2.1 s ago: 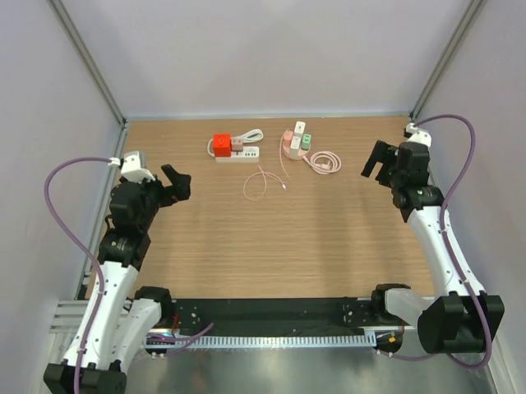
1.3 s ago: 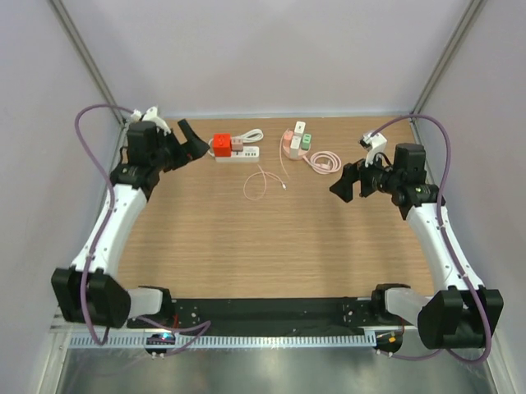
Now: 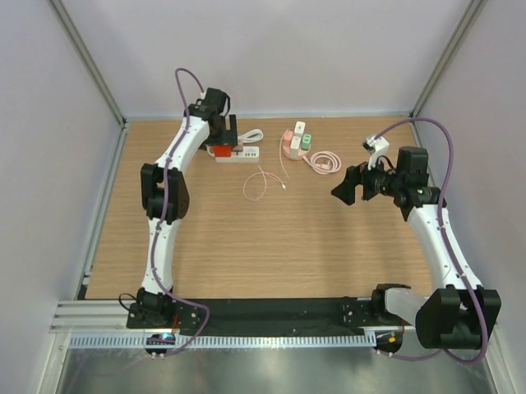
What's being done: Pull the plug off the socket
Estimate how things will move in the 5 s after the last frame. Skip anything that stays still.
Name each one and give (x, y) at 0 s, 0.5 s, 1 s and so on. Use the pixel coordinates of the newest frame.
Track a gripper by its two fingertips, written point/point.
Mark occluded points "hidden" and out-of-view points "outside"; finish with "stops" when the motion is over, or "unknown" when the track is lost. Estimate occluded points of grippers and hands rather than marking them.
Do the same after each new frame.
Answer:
red cube adapter: (222, 145) (222, 145) (222, 145) (220, 152) (212, 168) (214, 178) (216, 183) (218, 185) stops
small pink plug: (237, 144) (237, 144) (237, 144) (235, 152) (226, 168) (229, 180) (230, 186) (232, 189) (234, 188) stops
white power strip: (238, 154) (238, 154) (238, 154) (235, 162) (229, 176) (235, 189) (239, 195) (242, 197) (244, 194) stops
robot's left gripper: (207, 149)/(233, 147) (211, 151)/(232, 150) (215, 151)/(232, 149) (211, 157)/(228, 156) (201, 173)/(219, 173) (204, 184)/(222, 186) (207, 189)/(224, 192) stops
robot's right gripper: (333, 191)/(353, 180) (333, 191)/(354, 180) (333, 192)/(354, 181) (329, 196)/(347, 183) (299, 201)/(307, 188) (251, 199)/(264, 194) (237, 208)/(251, 208) (239, 207)/(244, 208) (245, 201)/(251, 201) (248, 199)/(253, 199) (247, 197)/(252, 197)

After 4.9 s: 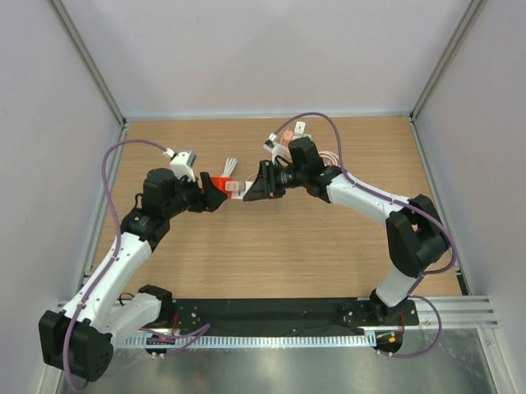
red cube adapter: (219, 187) (219, 187) (217, 186) (218, 185) (221, 184) (227, 183) (233, 181) (237, 183) (239, 187) (239, 190) (239, 192)
small pink plug: (235, 186) (236, 185) (235, 184) (235, 182) (237, 181) (243, 179) (248, 178) (252, 179) (254, 183) stops
white power strip: (245, 190) (245, 189) (245, 188) (245, 185) (247, 184) (252, 183) (258, 182) (261, 183) (263, 187) stops
robot's left gripper: (209, 193)/(225, 194) (212, 195)/(227, 194) (207, 192)/(222, 192) (206, 192)/(223, 191) (209, 192)/(225, 190) (215, 191)/(230, 189) (223, 188)/(238, 186) (224, 187)/(240, 185) (224, 186)/(242, 183) stops
robot's right gripper: (247, 198)/(252, 198) (249, 195)/(255, 195) (247, 194)/(252, 194) (249, 192)/(254, 190) (251, 191)/(257, 190) (255, 191)/(261, 190) (261, 189)/(266, 190) (262, 189)/(268, 189) (264, 193)/(271, 194) stops

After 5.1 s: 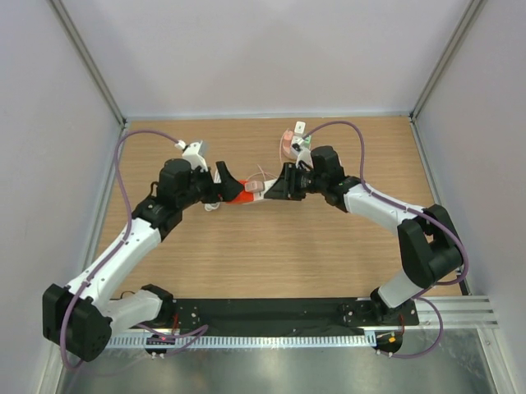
robot's left gripper: (220, 187)/(243, 186) (225, 201)/(247, 200) (232, 201)/(252, 199) (237, 200)/(253, 197) (231, 197)/(248, 198) (228, 198)/(245, 198) (229, 194)/(245, 195) (227, 193)/(244, 195) (230, 196)/(247, 195) (232, 197)/(248, 194) (233, 199)/(249, 198)

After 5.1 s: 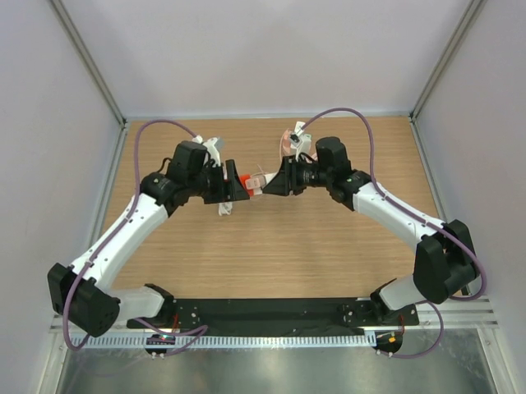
red cube adapter: (241, 185) (241, 188) (240, 188) (240, 186) (241, 186) (237, 188) (231, 193) (212, 197) (185, 185) (161, 168) (156, 167)
small pink plug: (256, 182) (255, 184) (254, 184) (255, 182) (257, 182) (255, 183) (268, 181) (289, 178) (281, 180) (278, 177) (280, 176)
white power strip: (263, 185) (262, 185) (262, 185) (262, 184) (264, 184) (262, 185) (276, 184) (300, 182) (290, 184) (284, 180) (286, 178)
robot's left gripper: (233, 198)/(249, 196) (232, 200)/(248, 197) (232, 203)/(248, 200) (231, 200)/(249, 197) (227, 197)/(246, 196) (225, 202)/(241, 198) (225, 204)/(242, 200) (202, 212)/(222, 210) (176, 191)/(190, 181) (162, 179)/(166, 165) (155, 181)/(162, 161)
robot's right gripper: (266, 189)/(272, 187) (265, 189)/(271, 187) (267, 192)/(272, 190) (267, 189)/(272, 187) (267, 188)/(273, 187) (266, 190)/(271, 189) (268, 189)/(274, 188) (298, 186)/(306, 187) (288, 188)/(295, 188) (287, 184)/(293, 184) (289, 183)/(295, 182)

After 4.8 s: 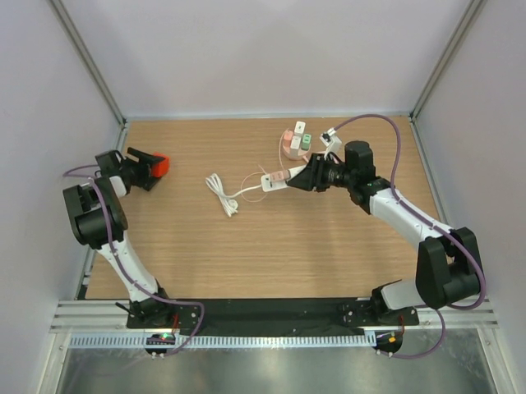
small pink plug: (279, 176) (280, 176) (279, 178) (276, 185) (273, 189) (273, 188) (273, 187) (232, 175) hidden hidden (150, 198)
white power strip: (285, 178) (286, 179) (285, 181) (279, 187) (276, 191) (278, 190) (283, 185) (287, 182) (288, 181) (288, 181) (282, 177)
robot's left gripper: (160, 176)/(163, 159) (146, 177)/(155, 156) (197, 179)/(211, 166) (232, 168)/(250, 188) (259, 179)/(270, 208) (273, 185)/(278, 199) (274, 185)/(278, 194) (243, 171)/(251, 177) (170, 194)/(176, 190) (151, 200)/(155, 194) (142, 204)/(153, 183)
robot's right gripper: (289, 183)/(294, 182) (290, 183)/(296, 182) (290, 184)/(295, 184) (287, 190)/(291, 188) (279, 197)/(284, 194) (279, 197)/(283, 194) (284, 191)/(290, 190) (294, 186)/(300, 185) stops

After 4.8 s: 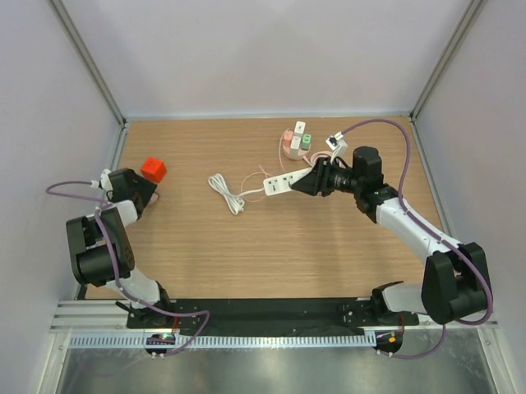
white power strip: (288, 181) (266, 168) (244, 154) (243, 131) (245, 125) (249, 136) (252, 142) (252, 142) (252, 142) hidden hidden
robot's left gripper: (144, 201)/(152, 185) (134, 194)/(146, 170) (146, 190)/(161, 171) (149, 198)/(166, 181) (152, 201)/(168, 184) (156, 201)/(172, 185) (159, 199)/(174, 184) (183, 194)/(198, 183) (231, 179)/(250, 176) (285, 157)/(307, 157) (285, 156)/(305, 158)
robot's right gripper: (293, 186)/(298, 184) (282, 177)/(286, 178) (246, 156)/(252, 156) (241, 118)/(249, 120) (244, 124)/(251, 127) (247, 128)/(256, 131) (248, 129)/(263, 133) (236, 133)/(252, 127) (290, 139)/(307, 128) (335, 162)/(355, 162) (338, 166)/(356, 167)

